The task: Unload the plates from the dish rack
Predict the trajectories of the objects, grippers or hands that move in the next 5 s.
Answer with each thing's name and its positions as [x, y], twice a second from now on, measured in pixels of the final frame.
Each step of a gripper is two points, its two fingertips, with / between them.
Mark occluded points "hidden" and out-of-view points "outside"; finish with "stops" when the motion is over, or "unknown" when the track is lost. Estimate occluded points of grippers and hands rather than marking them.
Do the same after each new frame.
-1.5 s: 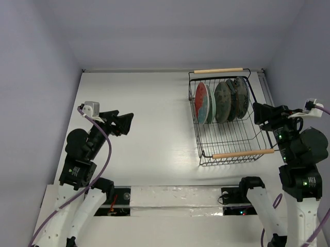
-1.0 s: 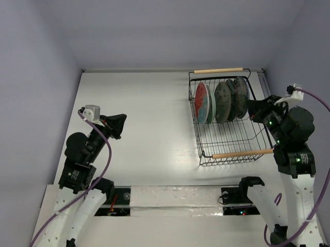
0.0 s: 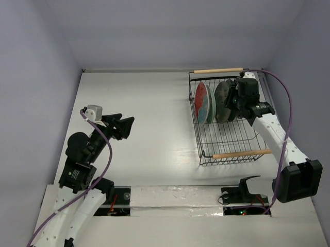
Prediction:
grey reindeer plate: [223, 102] [222, 102] [222, 102] [223, 101] [226, 94] [223, 86] [152, 110] [133, 116] [132, 116] [134, 118] [136, 120]
left gripper: [121, 114]/[134, 118] [122, 114]/[135, 118] [122, 114]/[135, 118] [121, 114]/[134, 118] [121, 114]/[133, 118] [118, 114]/[131, 117] [108, 114]/[119, 114] stops
right gripper: [225, 104]/[234, 100] [224, 103]/[232, 100] [223, 102]/[231, 100] [221, 98]/[228, 97] [223, 95]/[228, 94] [226, 98]/[229, 96] [162, 110]/[165, 111] [144, 113]/[146, 115] [143, 114]/[145, 117] [145, 118]/[148, 121] [148, 117]/[156, 120]

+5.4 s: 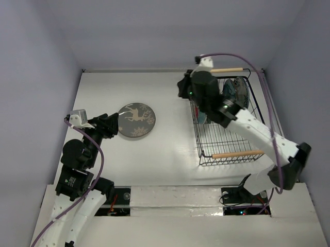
red plate with teal flower: [202, 103] [202, 103] [202, 103] [202, 103] [204, 100] [214, 81] [143, 104] [138, 112] [135, 116] stops
right gripper: [178, 85]/[180, 96] [201, 102]/[208, 103] [198, 98]/[206, 99] [199, 93]/[203, 94] [199, 92]/[203, 92] [223, 93]/[226, 95] [156, 100]/[159, 104] [150, 110]/[153, 114] [144, 112]/[150, 118] [148, 116]/[155, 119] [187, 92]/[190, 101]

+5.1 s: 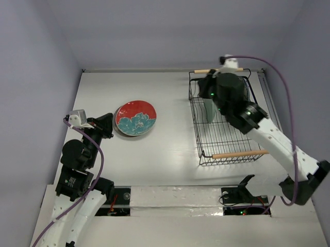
mint green plate: [209, 104] [209, 104] [210, 104] [218, 87] [164, 101] [139, 112] [136, 115] stops
right gripper: [199, 84]/[200, 96] [202, 100]/[208, 103] [204, 97]/[209, 98] [219, 95]/[222, 95] [172, 105]/[176, 107] [148, 113]/[152, 115] [144, 118]/[149, 120] [142, 121]/[152, 122] [177, 104]/[180, 111] [228, 99]/[238, 98] [225, 94]/[232, 94]

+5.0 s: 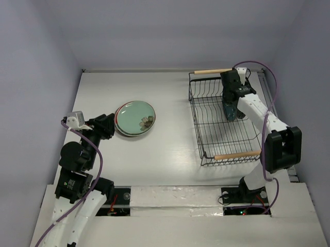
dark teal plate: [230, 100] [230, 100] [231, 92] [217, 88] [178, 97] [139, 106] [131, 112] [135, 115] stops
right gripper: [225, 94]/[232, 94] [225, 92]/[229, 93] [229, 92]/[233, 93] [219, 95]/[223, 97] [184, 103]/[187, 104] [149, 110]/[152, 112] [141, 114]/[146, 118] [143, 113]/[155, 119] [156, 111]/[161, 116] [217, 98]/[229, 100] [231, 96]/[244, 96]

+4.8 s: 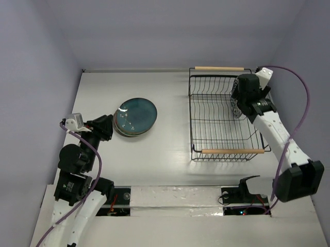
white plate with blue floral rim: [239, 97] [239, 97] [239, 97] [242, 96] [230, 82] [170, 94] [137, 106] [130, 111] [131, 113] [134, 113] [138, 114]
right gripper: [232, 96]/[245, 96] [230, 95]/[242, 96] [233, 94]/[238, 94] [237, 93]/[242, 94] [236, 97]/[240, 99] [183, 103]/[185, 106] [150, 110]/[152, 112] [143, 115]/[146, 117] [143, 117]/[146, 119] [145, 117]/[150, 120] [143, 116]/[158, 119]

